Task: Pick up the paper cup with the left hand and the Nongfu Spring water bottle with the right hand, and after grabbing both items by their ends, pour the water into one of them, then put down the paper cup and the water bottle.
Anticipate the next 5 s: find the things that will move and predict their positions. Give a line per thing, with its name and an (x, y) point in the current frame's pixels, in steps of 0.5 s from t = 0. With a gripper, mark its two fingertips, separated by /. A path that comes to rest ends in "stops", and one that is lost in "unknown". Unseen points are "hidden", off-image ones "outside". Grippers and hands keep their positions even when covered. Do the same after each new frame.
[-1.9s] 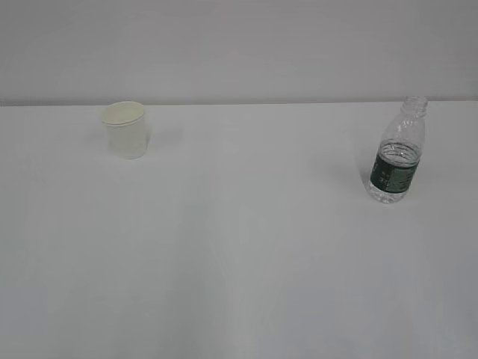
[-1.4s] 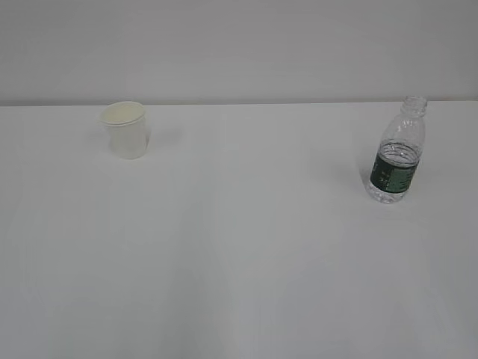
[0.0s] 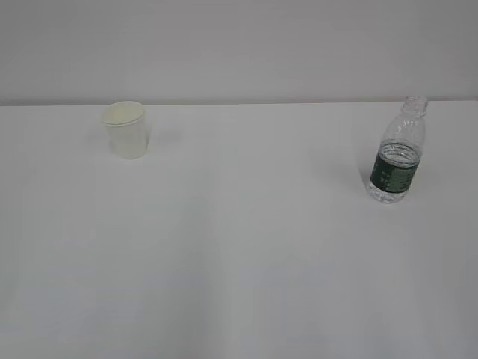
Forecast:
robot's left gripper: outside outside outside outside (4, 70)/(43, 70) (38, 82)/(74, 82) (63, 111)/(97, 115) (77, 143)/(109, 148) stops
robot's right gripper: outside outside outside outside outside (470, 112)/outside (428, 177)/(468, 177) (408, 187)/(447, 188) (384, 185)/(426, 184) (376, 173)/(416, 172) (370, 167)/(408, 167)

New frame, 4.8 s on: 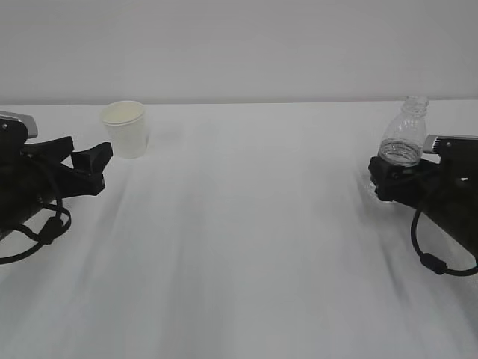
clear water bottle with green label: (398, 153) (398, 153) (398, 152) (398, 151) (396, 151) (398, 154) (410, 152) (422, 153) stops
robot's left gripper: (78, 143)/(109, 147) (78, 143)/(110, 148) (78, 143)/(110, 148) (78, 143)/(110, 148) (78, 143)/(110, 148) (79, 143)/(109, 147) (86, 144)/(114, 149) (82, 146)/(104, 149) (86, 157)/(124, 160) (101, 155)/(137, 157) (105, 142)/(141, 144)
robot's right gripper: (372, 167)/(411, 167) (367, 167)/(404, 167) (366, 162)/(401, 162) (367, 163)/(392, 163) (367, 165)/(388, 163) (368, 170)/(390, 166) (378, 168)/(401, 164) (389, 171)/(413, 167) stops

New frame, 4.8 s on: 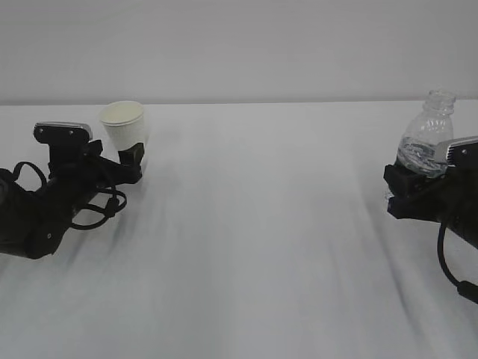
white paper cup: (125, 130) (126, 129) (129, 128) (130, 128) (130, 128) (131, 128) (131, 128) (131, 127) (129, 128) (120, 133) (133, 149)
robot's left gripper: (106, 146)/(142, 148) (111, 129)/(146, 131) (119, 142)/(152, 145) (120, 135)/(153, 137) (125, 129)/(157, 132) (126, 123)/(158, 126) (127, 123)/(157, 126) (129, 123)/(155, 125) (130, 124)/(153, 127) (112, 126)/(137, 128) (129, 143)/(153, 151)

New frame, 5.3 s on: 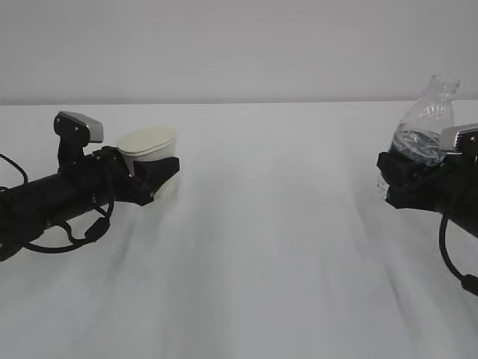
white paper cup: (151, 162) (170, 184) (202, 187) (240, 186) (278, 202) (302, 214) (314, 219) (315, 222) stops
clear water bottle with green label: (417, 144) (417, 138) (413, 145) (412, 146) (410, 150) (407, 156) (406, 162) (408, 165) (411, 166) stops
robot's left gripper: (159, 156)/(178, 164) (179, 175)/(193, 188) (231, 191)/(245, 208) (253, 172)/(268, 191) (291, 199)/(304, 222) (309, 208)/(322, 231) (325, 206)/(339, 231) (324, 215)/(337, 240) stops
robot's right gripper: (381, 161)/(404, 155) (380, 159)/(403, 152) (374, 168)/(397, 160) (380, 169)/(403, 159) (378, 173)/(399, 160) (379, 181)/(400, 165) (382, 184)/(401, 164) (388, 183)/(404, 160) (398, 180)/(411, 155) (400, 176)/(411, 150) (401, 172)/(411, 145)

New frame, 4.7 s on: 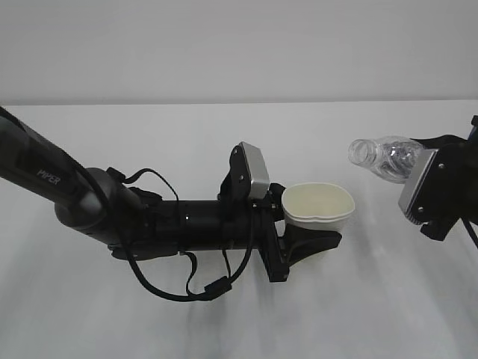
white paper cup: (316, 223) (317, 225) (319, 225) (322, 220) (327, 235) (327, 235) (326, 222) (326, 224) (326, 227) stops
robot's left gripper: (326, 213)/(339, 238) (327, 213)/(340, 239) (329, 215)/(341, 242) (333, 204)/(347, 229) (339, 227)/(351, 253) (339, 226)/(351, 251) (335, 214)/(349, 236) (336, 216)/(350, 239) (337, 218)/(350, 242) stops
robot's right gripper: (401, 173)/(411, 146) (401, 171)/(410, 144) (402, 170)/(411, 142) (398, 169)/(406, 141) (401, 166)/(409, 139) (402, 165)/(408, 138) (402, 164)/(408, 137) (403, 161)/(408, 134) (404, 158)/(408, 132) stops

